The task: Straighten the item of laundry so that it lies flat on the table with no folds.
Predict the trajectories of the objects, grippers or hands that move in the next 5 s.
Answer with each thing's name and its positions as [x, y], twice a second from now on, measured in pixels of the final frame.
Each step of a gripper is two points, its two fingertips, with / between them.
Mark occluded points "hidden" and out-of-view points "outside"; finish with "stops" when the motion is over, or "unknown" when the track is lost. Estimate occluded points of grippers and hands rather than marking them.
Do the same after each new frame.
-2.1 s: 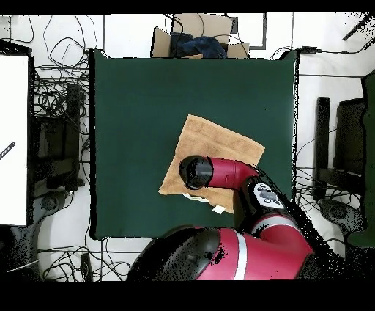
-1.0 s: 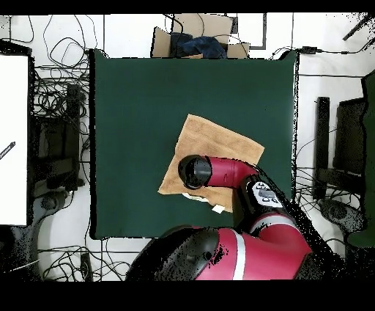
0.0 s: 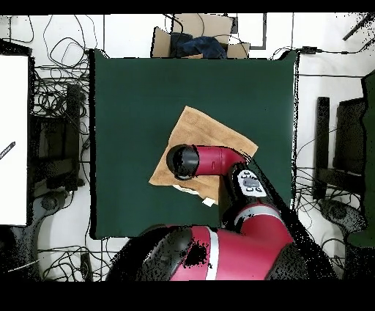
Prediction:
orange towel: [203, 157] [199, 151] [195, 144] [191, 139] stops
gripper: [185, 160]/[185, 160] [180, 153]/[180, 153] [175, 145]/[175, 145] [171, 139]/[171, 139] [164, 138]/[175, 136] [164, 137]/[175, 136] [165, 146]/[176, 144] [172, 159]/[184, 157] [175, 169]/[186, 168] [177, 172]/[188, 171] [176, 173]/[187, 172]

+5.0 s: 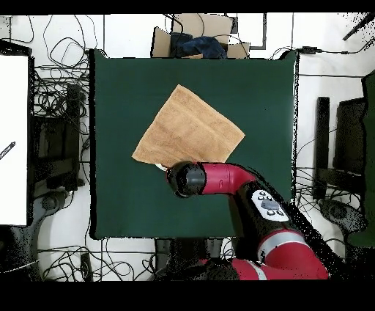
orange towel: [190, 138] [190, 138] [190, 138] [190, 138] [189, 138] [188, 140] [187, 144] [186, 147] stops
gripper: [176, 174]/[186, 173] [172, 179]/[182, 178] [172, 178]/[183, 177] [180, 177]/[180, 177] [180, 177]/[180, 177] [177, 180]/[177, 180] [173, 189]/[173, 189] [168, 191]/[178, 191] stops

